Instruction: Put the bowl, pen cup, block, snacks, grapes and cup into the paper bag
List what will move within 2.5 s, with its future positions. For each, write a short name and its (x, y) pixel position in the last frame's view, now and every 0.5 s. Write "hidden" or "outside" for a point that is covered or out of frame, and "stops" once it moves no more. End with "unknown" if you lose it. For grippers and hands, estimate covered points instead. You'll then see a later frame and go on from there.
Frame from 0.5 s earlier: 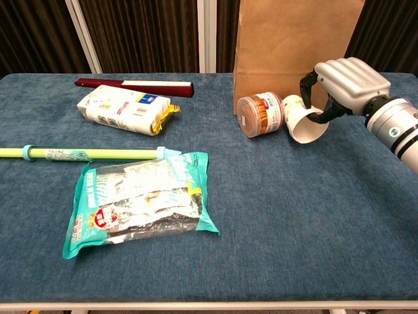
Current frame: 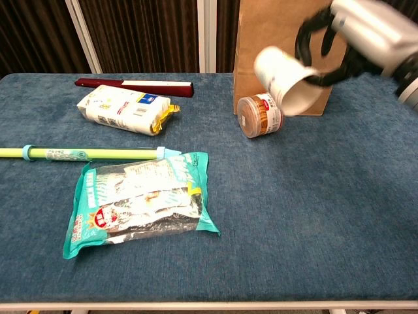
robot's right hand: (303, 42) outside outside outside outside outside

